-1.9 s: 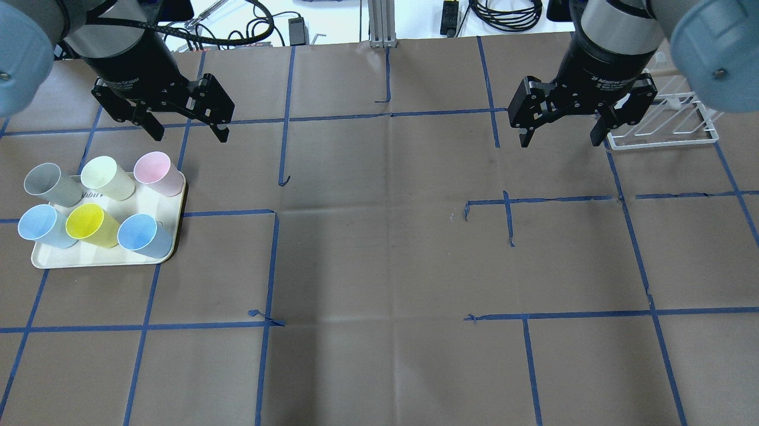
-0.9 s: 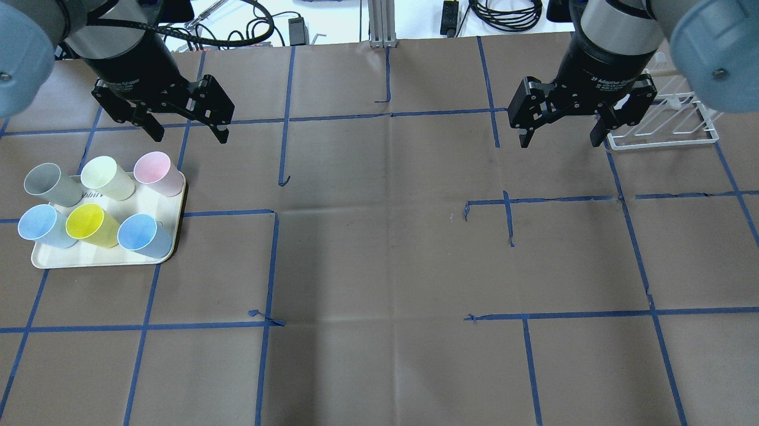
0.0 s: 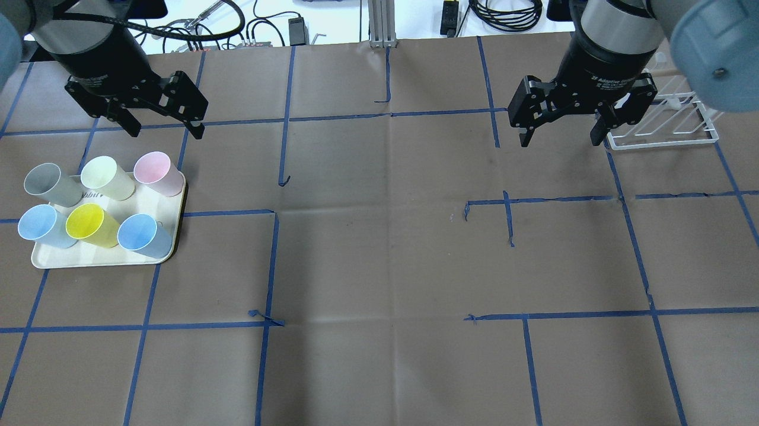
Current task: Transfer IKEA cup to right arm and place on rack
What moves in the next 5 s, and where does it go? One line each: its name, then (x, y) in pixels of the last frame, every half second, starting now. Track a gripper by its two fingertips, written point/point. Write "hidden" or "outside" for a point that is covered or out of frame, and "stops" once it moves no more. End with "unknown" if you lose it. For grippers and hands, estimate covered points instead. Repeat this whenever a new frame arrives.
robot's left gripper: (140, 133)/(199, 134) (92, 118)/(148, 119) (95, 99)/(146, 100) (83, 103)/(130, 102) (114, 118)/(158, 116) (141, 138)/(183, 137) (152, 163)/(192, 161) (157, 172)/(195, 170) (157, 170)/(194, 169) (169, 172)/(182, 172) (161, 175)/(162, 175)

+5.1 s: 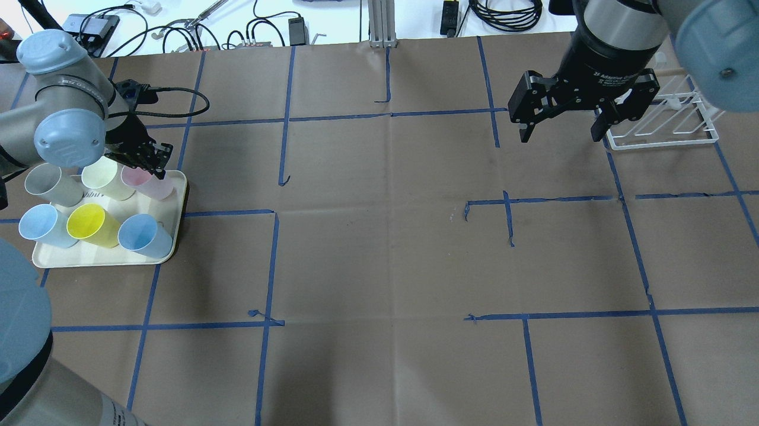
pink plastic cup: (147, 181) (137, 169) (133, 152) (148, 125) (163, 97) (203, 69) (263, 58) (306, 72) (328, 76) (351, 81) (367, 84)
robot's left gripper: (160, 175)/(161, 175) (152, 169)/(153, 169) (142, 146)/(144, 146) (150, 117)/(151, 117) (168, 90)/(169, 90) (207, 61)/(208, 61) (274, 62)/(275, 62) (321, 89)/(322, 90) (353, 98)/(354, 99) (360, 104)/(361, 106) (367, 105)/(367, 106)
robot's right gripper: (524, 139)/(590, 139) (524, 139)/(588, 139) (518, 130)/(580, 129) (477, 66)/(534, 71) (435, 32)/(484, 55) (426, 28)/(459, 73) (429, 36)/(453, 85) (429, 42)/(449, 90) (430, 25)/(438, 75) (432, 33)/(435, 83) (451, 54)/(448, 100)

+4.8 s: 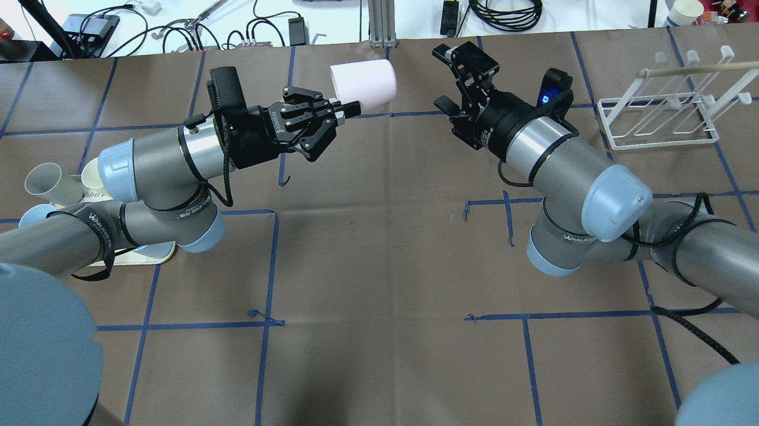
pink plastic cup: (363, 84) (371, 83) (379, 83) stops
robot's left gripper: (361, 104)/(361, 106) (376, 105)/(377, 106) (380, 104)/(380, 106) (380, 104)/(380, 105) (380, 103)/(380, 105) (380, 102)/(380, 103) (380, 102)/(381, 103) (380, 102)/(381, 103) (380, 102)/(381, 103) (380, 101)/(381, 103) (370, 89)/(385, 113)
robot's right gripper: (438, 49)/(439, 97) (451, 54)/(446, 101) (437, 58)/(432, 105) (422, 63)/(419, 109) (411, 58)/(409, 106) (400, 57)/(398, 105) (395, 50)/(394, 98) (388, 51)/(388, 98) (389, 50)/(389, 97) (384, 51)/(384, 85) (383, 49)/(383, 83)

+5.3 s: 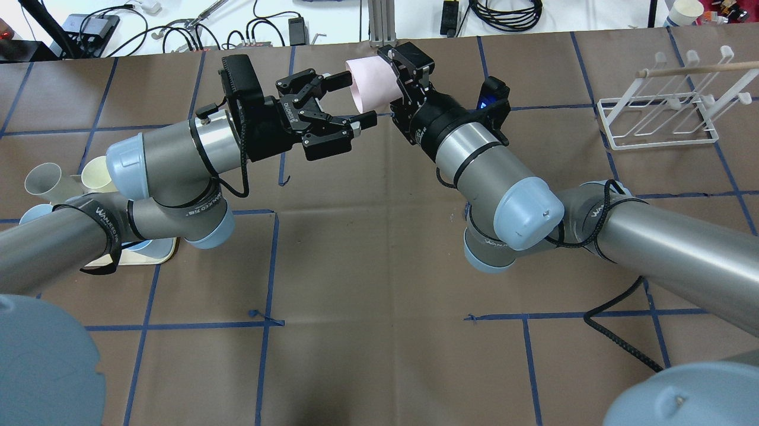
pink plastic cup: (379, 82) (390, 70) (435, 40) (489, 36) (552, 40) (627, 38) (656, 30) (666, 22) (666, 26) (664, 38) (667, 45)
robot's left gripper: (353, 78)/(376, 115) (308, 58)/(331, 86) (270, 50)/(295, 62) (245, 60)/(279, 58) (238, 70)/(280, 63) (220, 108)/(267, 97) (186, 137)/(239, 127) (171, 138)/(227, 130) stops
robot's right gripper: (383, 49)/(383, 83) (393, 36)/(393, 71) (440, 6)/(449, 35) (478, 10)/(501, 22) (538, 24)/(567, 21) (616, 26)/(649, 19) (641, 22)/(673, 12) (648, 10)/(678, 1) (646, 16)/(674, 7) (647, 28)/(674, 20) (650, 35)/(678, 28)

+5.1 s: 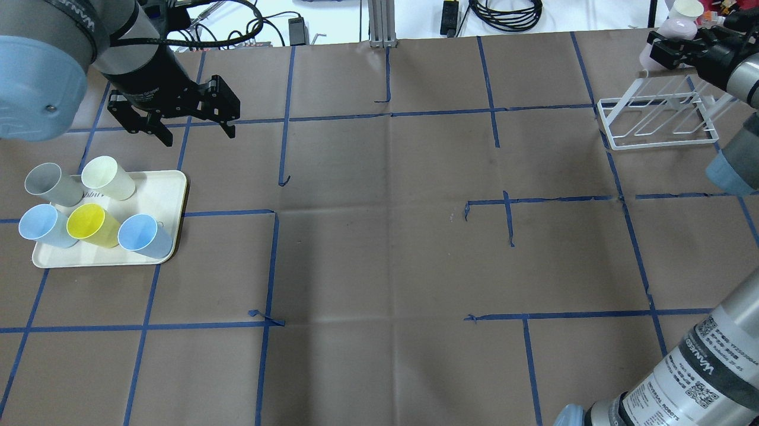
pink plastic cup: (668, 46) (666, 53) (651, 73) (649, 71) (649, 71) (649, 71) (649, 71) (649, 71) hidden hidden hidden
robot's left gripper: (174, 142)/(231, 134) (174, 145)/(231, 137) (175, 147)/(231, 139) (170, 148)/(227, 144) (150, 147)/(206, 145) (122, 164)/(175, 162) (98, 199)/(150, 196) (83, 216)/(133, 212) (93, 217)/(141, 212) (117, 224)/(161, 219) (136, 237)/(177, 233)
robot's right gripper: (651, 35)/(678, 28) (652, 37)/(680, 30) (651, 36)/(690, 26) (658, 21)/(699, 10) (656, 6)/outside outside outside outside outside outside/(470, 21) outside/(462, 23)

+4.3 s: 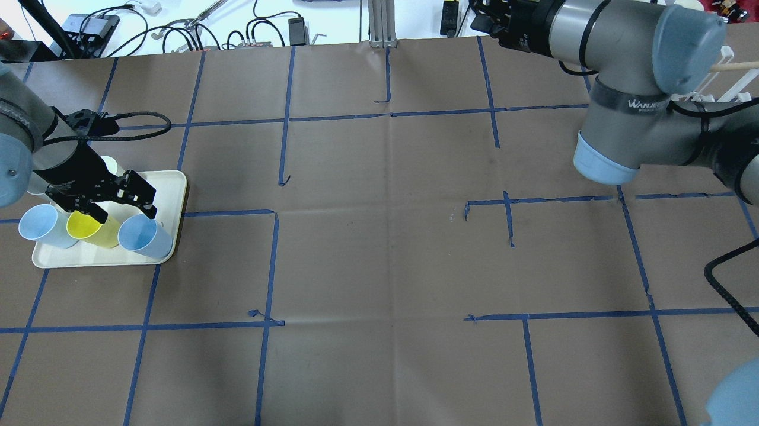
light blue plastic cup: (145, 235) (145, 236) (146, 237) (143, 239) (127, 238) (105, 215) (79, 171) (95, 136) (148, 95) (196, 73) (240, 62)
robot's left gripper: (108, 219)/(153, 215) (132, 233)/(174, 229) (141, 241)/(181, 237) (151, 243)/(174, 241) (140, 240)/(141, 240) (121, 213)/(122, 213) (94, 171)/(96, 171) (108, 139)/(110, 139) (157, 95)/(158, 96) (205, 68)/(206, 69) (243, 72)/(243, 73)
robot's right gripper: outside/(472, 20) outside/(467, 20) outside/(447, 27) outside/(441, 30) outside/(441, 29) outside/(440, 28) outside/(440, 28) stops

